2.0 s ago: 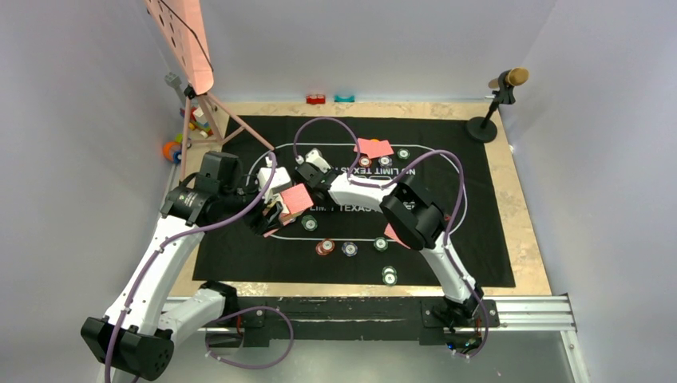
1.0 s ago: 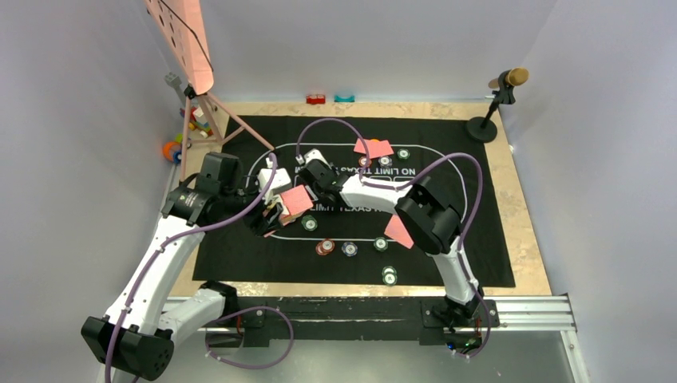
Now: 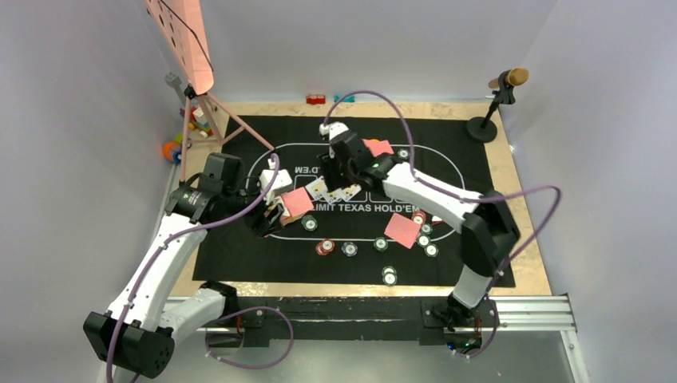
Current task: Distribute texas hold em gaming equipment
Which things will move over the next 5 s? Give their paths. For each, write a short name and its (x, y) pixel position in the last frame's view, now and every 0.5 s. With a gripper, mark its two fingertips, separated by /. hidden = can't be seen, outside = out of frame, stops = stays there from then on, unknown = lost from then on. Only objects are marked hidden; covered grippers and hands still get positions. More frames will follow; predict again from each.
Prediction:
red-backed playing card: (297, 202) (299, 198) (301, 194) (301, 192) (302, 191) (305, 191) (313, 188) (334, 185) (353, 190) (355, 197) (356, 197)
left gripper: (285, 219)/(277, 199) (288, 216)/(281, 195) (292, 213)/(285, 192) stops
right gripper: (324, 178)/(332, 190) (317, 180)/(321, 193) (310, 183)/(309, 197) (304, 185)/(302, 198) (300, 188)/(299, 197) (306, 188)/(306, 192) (320, 183)/(320, 186) (340, 177)/(340, 180) (358, 181)/(359, 185) (361, 189)/(362, 192) (362, 191)/(363, 194)

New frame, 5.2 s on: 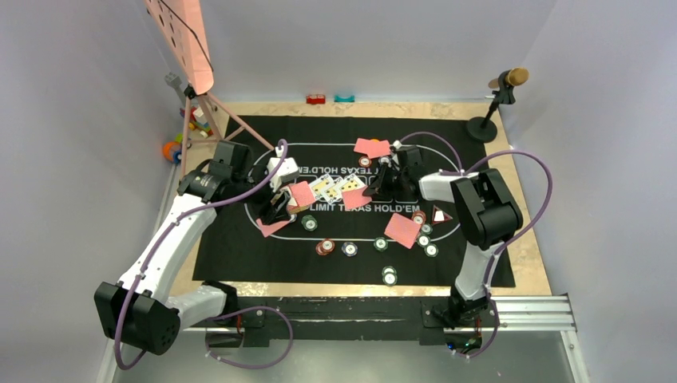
red-backed playing card: (301, 194) (301, 194) (301, 194) (301, 194) (300, 195) (299, 197) (303, 196) (307, 196) (316, 192) (329, 185) (345, 184)
right gripper: (363, 191)/(364, 195) (356, 189)/(362, 194) (359, 185)/(364, 194) (325, 166)/(325, 178) (311, 175)/(310, 186) (296, 184)/(295, 195) (302, 190)/(302, 195) (309, 191)/(309, 195) (322, 187)/(322, 190) (338, 180)/(338, 183) (354, 178)/(354, 181)

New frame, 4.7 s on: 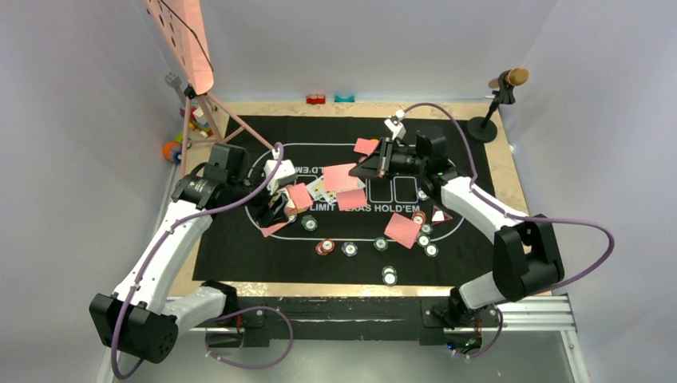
red-backed playing card: (341, 178) (348, 187) (352, 195) (346, 199) (341, 200) stops
right gripper: (349, 171)/(349, 175) (357, 181)/(357, 184) (362, 190)/(364, 193) (357, 193)/(364, 197) (345, 184)/(355, 191) (319, 180)/(328, 189) (309, 189)/(319, 200) (311, 185)/(314, 196) (302, 186)/(300, 198) (295, 192)/(292, 203) (300, 200)/(299, 208)

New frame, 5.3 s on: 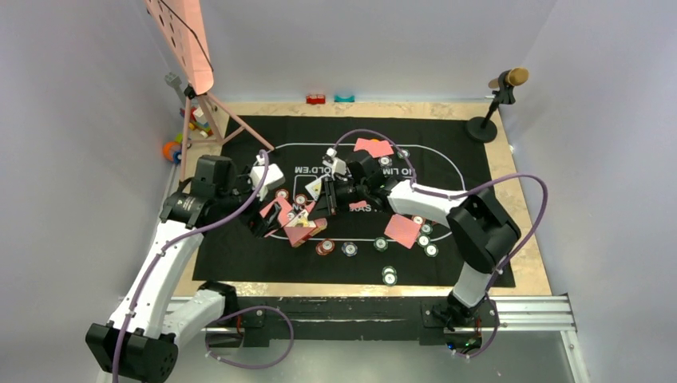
red card box with deck: (305, 225) (298, 241) (290, 247) stops
left gripper: (276, 226)/(278, 205) (258, 229)/(267, 205) (245, 219)/(255, 192) (241, 208)/(245, 180) (237, 198)/(232, 166) (242, 199)/(236, 168) (247, 200)/(240, 171) (251, 203)/(245, 176) (253, 202)/(250, 178) stops
right gripper: (312, 211)/(311, 219) (304, 224)/(307, 233) (294, 231)/(300, 241) (306, 234)/(315, 244) (348, 181)/(355, 198) (386, 171)/(390, 189) (425, 161)/(424, 180) (442, 158)/(439, 177) (442, 165)/(438, 183) (443, 169)/(438, 187) (449, 165)/(441, 184)

